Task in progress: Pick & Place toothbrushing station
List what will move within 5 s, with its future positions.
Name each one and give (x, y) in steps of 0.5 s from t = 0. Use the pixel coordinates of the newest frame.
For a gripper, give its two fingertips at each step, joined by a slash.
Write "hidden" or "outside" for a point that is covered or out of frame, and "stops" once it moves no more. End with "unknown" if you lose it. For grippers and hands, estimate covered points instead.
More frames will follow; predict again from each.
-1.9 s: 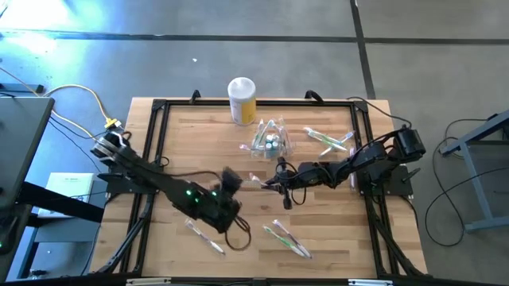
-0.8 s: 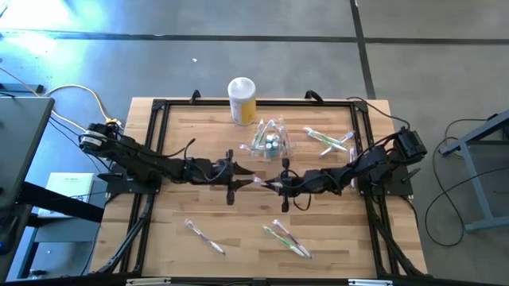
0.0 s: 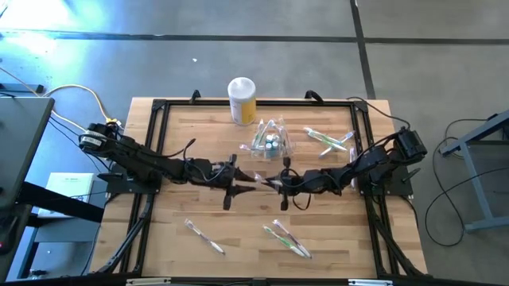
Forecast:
wrapped pale toothbrush: (267, 182) (267, 182) (267, 182) (267, 182) (267, 182) (263, 175) (256, 162) (250, 150) (249, 141) (252, 137) (257, 138)
robot's left gripper: (257, 182)/(256, 188) (259, 178)/(260, 184) (268, 179)/(268, 186) (268, 183)/(268, 184) (267, 182)/(267, 182) (263, 176)/(263, 177) (254, 165)/(254, 165) (253, 151)/(254, 151) (251, 132)/(251, 132) (252, 136)/(252, 136) (253, 139)/(254, 141)
robot's right gripper: (261, 182)/(261, 181) (261, 182)/(261, 181) (262, 182)/(262, 182) (262, 183)/(262, 182) (262, 185)/(262, 182) (266, 176)/(270, 166) (266, 182)/(268, 171) (264, 194)/(265, 182) stops

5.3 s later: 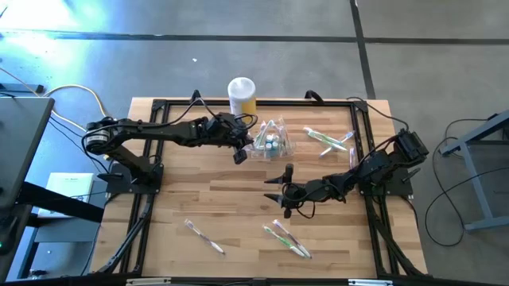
robot's left gripper: (253, 140)/(253, 141) (252, 140)/(254, 145) (249, 130)/(252, 138) (238, 142)/(239, 151) (233, 141)/(235, 150) (220, 152)/(222, 160) (220, 163)/(221, 171) (221, 166)/(222, 174) stops
robot's right gripper: (264, 194)/(265, 183) (264, 194)/(265, 183) (264, 195)/(264, 183) (269, 182)/(273, 171) (285, 179)/(291, 170) (306, 177)/(310, 168) (316, 150)/(323, 144) (318, 145)/(325, 140) (321, 149)/(328, 144) (321, 146)/(329, 140) (327, 141)/(335, 136)

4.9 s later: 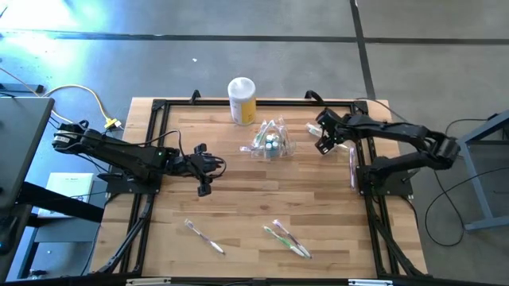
wrapped green toothbrush: (327, 137) (326, 137) (322, 137) (319, 138) (315, 138) (306, 137) (296, 135) (285, 129) (280, 130) stops
wrapped green and white toothbrush: (328, 141) (328, 141) (325, 141) (322, 141) (319, 141) stops
robot's left gripper: (221, 167)/(222, 175) (221, 167)/(222, 175) (219, 168)/(220, 176) (220, 169)/(221, 176) (220, 169)/(221, 177) (225, 171)/(225, 179) (230, 170)/(230, 177) (230, 170)/(230, 177) (231, 171)/(231, 179) stops
robot's right gripper: (327, 141)/(334, 135) (329, 144)/(336, 139) (331, 143)/(331, 142) (323, 144)/(324, 144) (303, 148)/(304, 147) (294, 148)/(294, 147) (295, 138)/(295, 137) (281, 133)/(281, 132) (281, 132)/(282, 130) (280, 139)/(283, 134) (283, 135)/(292, 126)

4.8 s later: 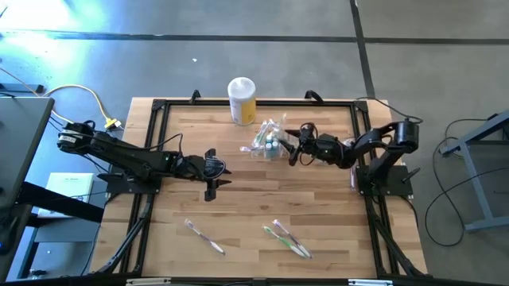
wrapped grey toothbrush: (205, 237) (205, 237) (205, 237) (205, 237) (205, 237) (205, 237) (206, 237) (207, 230) (221, 216) (248, 209) (258, 204)
robot's left gripper: (232, 174)/(232, 181) (229, 185)/(228, 192) (212, 217)/(211, 225) (212, 234)/(211, 242) (211, 231)/(208, 239) (206, 231)/(203, 239) (205, 231)/(202, 238) (201, 230)/(200, 230) (217, 215)/(217, 215) (246, 210)/(246, 210) (258, 204)/(258, 204)
robot's right gripper: (279, 140)/(285, 132) (286, 140)/(295, 130) (289, 148)/(298, 137) (287, 150)/(296, 138) (287, 150)/(295, 138) (286, 151)/(294, 139) (285, 153)/(293, 141) (283, 161)/(288, 147) (282, 159)/(286, 147) (274, 183)/(271, 173) (276, 193)/(273, 182)

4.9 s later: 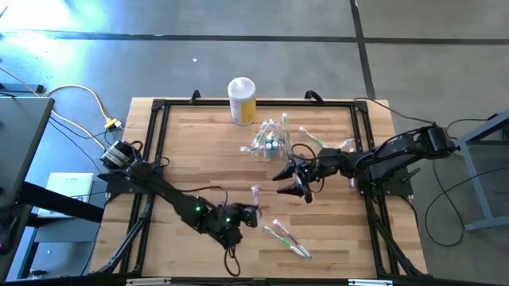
wrapped grey toothbrush: (258, 205) (262, 200) (263, 203) (265, 198) (267, 193) (282, 172) (296, 151) (295, 144) (293, 137) (293, 133) (293, 133)
robot's left gripper: (257, 207)/(257, 207) (262, 203)/(262, 203) (262, 205)/(262, 205) (264, 201)/(264, 201) (264, 199)/(262, 199) (244, 186)/(239, 192) (232, 198)/(227, 205) (240, 193)/(237, 201) (236, 193)/(233, 201) stops
robot's right gripper: (276, 191)/(273, 180) (265, 192)/(262, 180) (261, 203)/(257, 190) (259, 197)/(258, 193) (258, 194)/(258, 194) (267, 171)/(267, 171) (287, 142)/(288, 142) (287, 128)/(287, 128) (281, 135)/(282, 134) (284, 145)/(288, 138) (309, 163)/(314, 159)

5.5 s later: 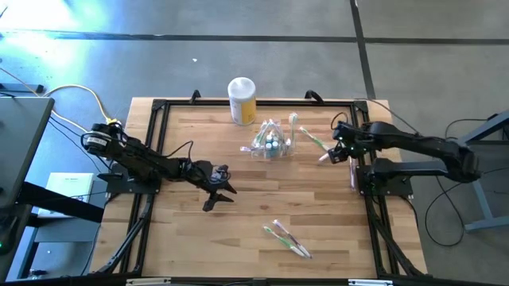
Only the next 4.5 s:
wrapped purple toothbrush: (352, 168) (352, 168) (352, 168) (352, 168) (351, 168) (346, 169) (335, 173) (308, 180) (271, 188) (267, 180)
robot's left gripper: (236, 195)/(234, 202) (235, 195)/(232, 203) (235, 195)/(232, 203) (235, 195)/(232, 203) (235, 195)/(232, 203) (235, 195)/(232, 203) (238, 194)/(235, 202) (243, 192)/(240, 200) (252, 188)/(249, 197) (253, 182)/(251, 191)
robot's right gripper: (339, 155)/(347, 152) (347, 158)/(356, 156) (352, 158)/(362, 157) (351, 159)/(360, 158) (347, 160)/(356, 159) (349, 160)/(349, 160) (337, 160)/(337, 160) (293, 176)/(293, 176) (263, 188)/(263, 188) (256, 181)/(256, 181)

